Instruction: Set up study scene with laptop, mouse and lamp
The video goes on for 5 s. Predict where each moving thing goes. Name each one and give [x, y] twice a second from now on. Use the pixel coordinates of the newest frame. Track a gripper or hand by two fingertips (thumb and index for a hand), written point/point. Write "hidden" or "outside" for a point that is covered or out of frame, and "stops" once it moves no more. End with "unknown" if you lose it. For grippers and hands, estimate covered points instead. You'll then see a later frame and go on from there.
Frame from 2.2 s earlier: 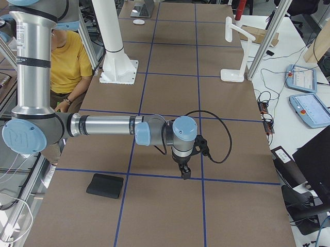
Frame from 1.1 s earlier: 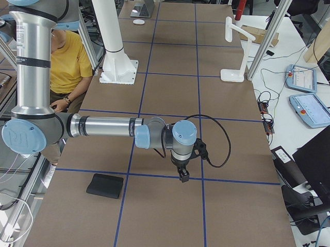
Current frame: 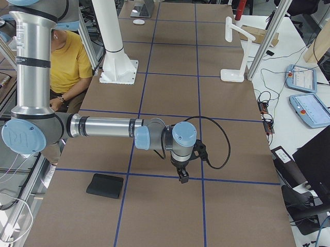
hand on the right: [49, 103]/[51, 109] [49, 105]/[51, 110] [50, 107]/[51, 111] [51, 108]/[53, 112] [53, 109]/[54, 112] [53, 109]/[55, 112] [53, 108]/[55, 112] [54, 108]/[55, 112] [55, 108]/[56, 111] [57, 108]/[57, 111] [58, 107]/[58, 111]

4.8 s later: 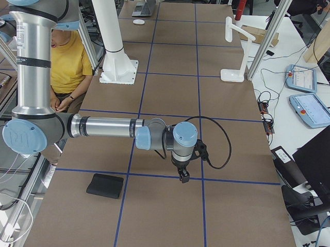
grey laptop: [146, 6] [151, 3] [160, 2] [169, 2] [180, 7] [191, 12] [193, 21] [191, 33] [188, 44] [190, 50] [191, 55]
hand on the left: [59, 104]/[56, 110] [59, 104]/[56, 111] [63, 103]/[61, 110] [67, 102]/[66, 110] [66, 102]/[65, 110] [66, 102]/[65, 110] [64, 103]/[63, 110] [62, 104]/[60, 110] [60, 105]/[57, 111] [58, 105]/[55, 109] [56, 104]/[54, 108]
robot's left gripper: outside outside outside outside outside outside outside [198, 9]/[199, 9] [195, 18]/[195, 18] [197, 27]/[197, 27] [203, 33]/[203, 33]

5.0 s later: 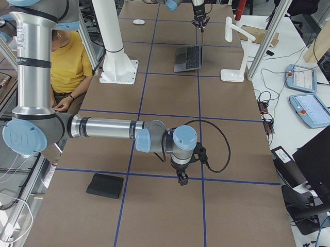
robot's left gripper: [203, 33]/[203, 33] [207, 38]/[207, 38] [207, 42]/[207, 42] [203, 42]/[210, 41] [200, 37]/[212, 34] [189, 26]/[199, 25] [186, 11]/[192, 13] outside/[188, 1] outside stops
robot's right gripper: [174, 164]/[181, 181] [174, 164]/[181, 181] [174, 164]/[181, 181] [174, 164]/[181, 181] [174, 164]/[181, 181] [174, 164]/[180, 182] [170, 167]/[176, 184] [170, 172]/[175, 191] [163, 196]/[163, 220] [155, 211]/[147, 235] [163, 207]/[146, 224]

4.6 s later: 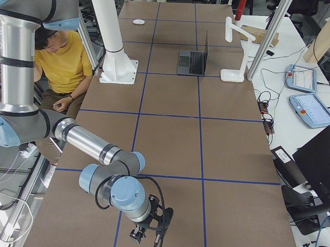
black mouse pad: [105, 186] [105, 186] [105, 186] [105, 186] [105, 186] [105, 186] [105, 186] [105, 186] [104, 185] [106, 183] [111, 181]
robot's right gripper: [155, 212]/[145, 235] [166, 204]/[148, 218] [166, 192]/[147, 197] [149, 189]/[130, 187] [130, 191]/[112, 187] [123, 194]/[107, 190] [122, 197]/[107, 194] [120, 196]/[106, 193] [117, 196]/[104, 193] [115, 195]/[105, 194] [117, 190]/[117, 190]

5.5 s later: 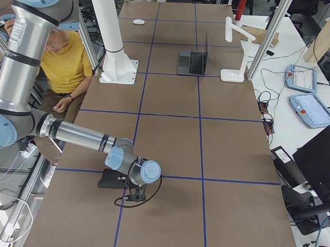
black mouse pad: [115, 179] [143, 159] [168, 139] [181, 121] [187, 109] [188, 101] [189, 94] [190, 86] [189, 89] [189, 92] [188, 94]
hand on the left: [14, 26]/[14, 20] [16, 28]/[15, 21] [17, 30]/[15, 22] [17, 31]/[15, 23] [18, 32]/[17, 25] [18, 32]/[17, 25] [19, 32]/[17, 24] [19, 31]/[17, 24] [20, 32]/[18, 25] [20, 33]/[18, 26] [21, 34]/[19, 28]
robot's right gripper: [127, 181]/[126, 181] [154, 159]/[154, 159] [177, 133]/[177, 133] [189, 107]/[189, 107] [193, 95]/[193, 95] [196, 93]/[196, 93] [195, 82]/[195, 82] [194, 74]/[193, 74] [194, 83]/[194, 83] [199, 90]/[199, 90] [198, 88]/[198, 88]

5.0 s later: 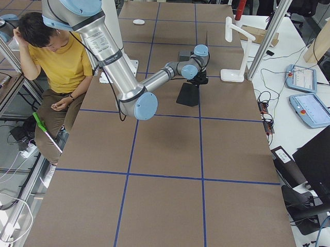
black mouse pad: [188, 95] [189, 92] [190, 88] stops
hand on the left: [21, 34]/[19, 28] [21, 35]/[20, 29] [22, 36]/[21, 30] [22, 36]/[20, 30] [22, 38]/[19, 34] [25, 46]/[20, 43] [34, 69]/[30, 70] [44, 93]/[40, 96] [51, 102]/[48, 107] [56, 105]/[53, 110] outside
robot's left gripper: outside outside outside outside outside outside outside outside outside outside/[182, 0] [172, 2]/[170, 3]
robot's right gripper: [198, 88]/[198, 88] [195, 83]/[195, 83] [197, 81]/[197, 81] [198, 80]/[198, 80] [199, 81]/[198, 81] [203, 77]/[195, 78] [206, 76]/[194, 80] [207, 83]/[198, 92] [209, 102]/[204, 113] [203, 129]/[202, 143] [189, 150]/[190, 167]

